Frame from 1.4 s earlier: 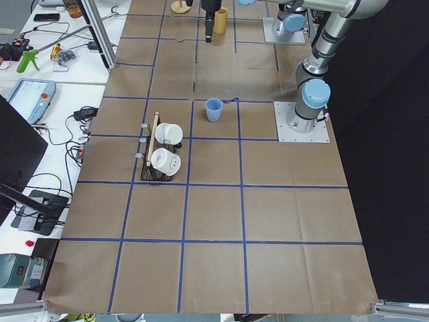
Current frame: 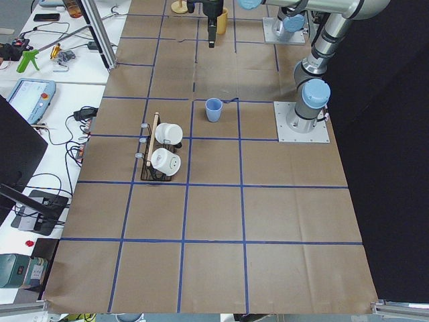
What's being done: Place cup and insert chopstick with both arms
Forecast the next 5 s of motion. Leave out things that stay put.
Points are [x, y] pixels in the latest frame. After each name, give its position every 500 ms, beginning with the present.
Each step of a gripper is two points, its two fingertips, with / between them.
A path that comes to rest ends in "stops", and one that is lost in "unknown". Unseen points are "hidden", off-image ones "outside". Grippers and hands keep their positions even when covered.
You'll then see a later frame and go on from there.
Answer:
light blue cup: [214, 110] [214, 110] [214, 110] [214, 110] [213, 109] [210, 101] [202, 73] [199, 60] stops
right gripper: [211, 48]/[211, 44] [211, 75]/[211, 71] [210, 94]/[210, 89] [211, 104]/[211, 99] [212, 102]/[212, 99] [211, 93]/[211, 91] [203, 65]/[203, 63] [199, 52]/[199, 49] [198, 49]/[198, 46] [197, 47]/[197, 43] [202, 43]/[202, 39]

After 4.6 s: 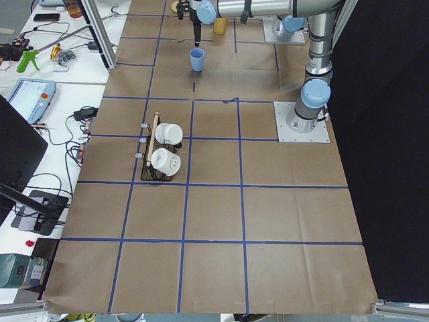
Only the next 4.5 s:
pink chopstick: hidden hidden [191, 17] [189, 29] [191, 39] [193, 48] [191, 51] stops
left gripper: outside outside outside [180, 14]/[180, 13] [181, 24]/[181, 23] [183, 35]/[183, 33] [181, 39]/[182, 34] outside outside outside
right gripper: [197, 46]/[197, 42] [203, 43]/[203, 39] [210, 41]/[210, 37] stops

